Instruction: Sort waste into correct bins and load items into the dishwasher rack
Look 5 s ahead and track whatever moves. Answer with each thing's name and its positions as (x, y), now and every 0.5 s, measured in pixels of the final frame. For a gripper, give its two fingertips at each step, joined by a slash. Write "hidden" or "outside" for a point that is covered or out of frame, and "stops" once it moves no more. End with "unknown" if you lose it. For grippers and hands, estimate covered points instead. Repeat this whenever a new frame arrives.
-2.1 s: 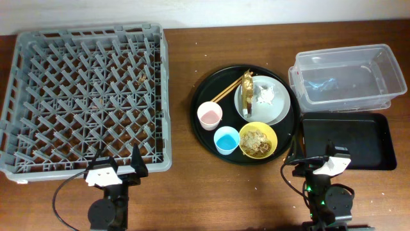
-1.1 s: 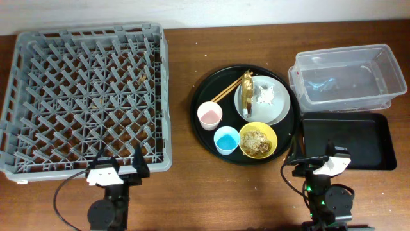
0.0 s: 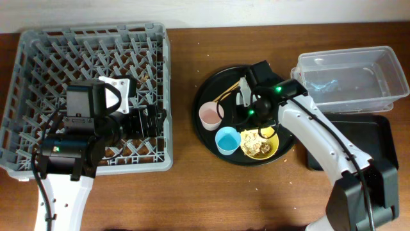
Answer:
blue cup: (227, 141) (217, 131) (202, 117) (185, 108) (127, 118) (80, 133) stops
pink cup: (211, 116) (211, 116) hidden (211, 116) (211, 116) (213, 116) (218, 116) (186, 115) (136, 114) (109, 123) (111, 129)
robot's left gripper: (132, 115)/(164, 113) (152, 97)/(178, 98) (197, 112)/(203, 122) (194, 113)/(198, 121) (74, 148)/(94, 134) (68, 150)/(91, 125) (119, 110)/(145, 101) (193, 104)/(201, 110) (171, 113)/(186, 112) (97, 132)/(119, 123) (104, 105)/(136, 94)
robot's right gripper: (232, 125)/(246, 123) (244, 120)/(244, 120) (212, 106)/(212, 105) (204, 97)/(204, 97) (233, 106)/(248, 104) (227, 123)/(245, 116) (223, 114)/(224, 114) (213, 105)/(213, 105) (228, 98)/(235, 94) (244, 112)/(256, 111) (247, 124)/(262, 123)

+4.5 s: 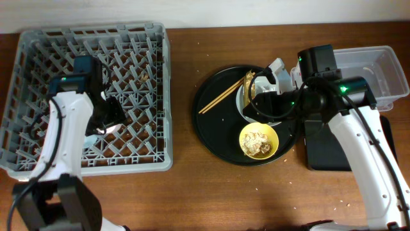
yellow bowl: (259, 141) (259, 141) (271, 136) (306, 125) (322, 124) (337, 129) (253, 140) (244, 141) (240, 142) stops
food scraps: (257, 144) (257, 144) (271, 140) (311, 134) (329, 150) stops
gold wrapper: (249, 94) (249, 94) (249, 94) (249, 94) (249, 94) (249, 94) (249, 94) (249, 92) (248, 89) hidden (322, 80)
robot's left gripper: (98, 132)/(119, 123) (110, 100)/(142, 91) (150, 98)/(179, 101) (150, 95)/(179, 99) (149, 98)/(179, 102) (150, 97)/(179, 101) (150, 95)/(179, 99) stops
robot's right gripper: (244, 112)/(256, 111) (246, 127)/(261, 126) (240, 144)/(240, 144) (303, 116)/(303, 116) (321, 119)/(321, 119) (340, 123)/(340, 123) (235, 140)/(235, 140) (243, 91)/(256, 90) (246, 105)/(256, 106) (313, 71)/(313, 71) (269, 88)/(284, 89)

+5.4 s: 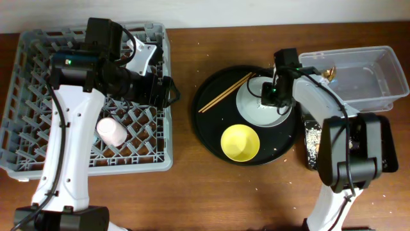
yellow bowl: (240, 142) (240, 142) (240, 142) (240, 142) (242, 143) (246, 144) (246, 144) (246, 144) (249, 143) (249, 143) (163, 117)
wooden chopstick: (225, 92) (225, 92) (225, 92) (225, 92) (201, 87) (160, 85) (156, 98) stops
wooden chopstick: (229, 93) (229, 93) (229, 93) (229, 93) (229, 95) (230, 98) (228, 97) (225, 96) (222, 98) (161, 94) (161, 95)
robot's left gripper: (150, 92)/(179, 97) (150, 93)/(179, 97) (188, 74)/(207, 82) (219, 89)/(224, 94) (219, 97)/(220, 98) (154, 83)/(155, 83) (207, 90)/(211, 93) (216, 113)/(219, 115) (213, 110)/(213, 110) (153, 99)/(163, 99) (227, 142)/(232, 143)
robot's right gripper: (269, 100)/(269, 100) (308, 78)/(325, 85) (269, 109)/(296, 115) (269, 110)/(296, 116) (269, 110)/(296, 116) (269, 110)/(296, 116) (268, 108)/(296, 115) (268, 106)/(296, 112) (268, 106)/(297, 112) (268, 106)/(297, 112) (287, 103)/(316, 118)

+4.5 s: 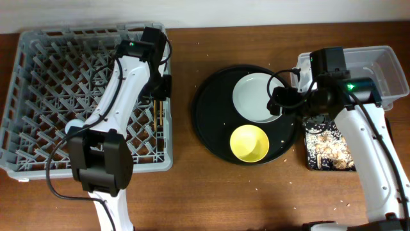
yellow bowl: (249, 143) (163, 117) (76, 90) (91, 93) (94, 94) hidden (94, 94) stops
grey plate: (260, 98) (260, 98) (260, 98) (260, 98) (263, 98) (150, 75) (113, 91) stops
robot's left gripper: (153, 99)/(163, 99) (227, 142)/(232, 143) (62, 88)/(62, 88) (81, 90)/(97, 93) (235, 103)/(247, 105) (108, 72)/(108, 72) (83, 84)/(110, 85) (76, 163)/(124, 160) (77, 167)/(124, 164) (65, 143)/(114, 138) (100, 141)/(137, 140)
robot's right gripper: (268, 106)/(297, 112) (287, 103)/(316, 118) (287, 103)/(316, 118) (287, 103)/(316, 118) (287, 103)/(316, 118) (287, 104)/(316, 118) (287, 104)/(316, 119) (293, 103)/(331, 99) (281, 142)/(313, 137) stops

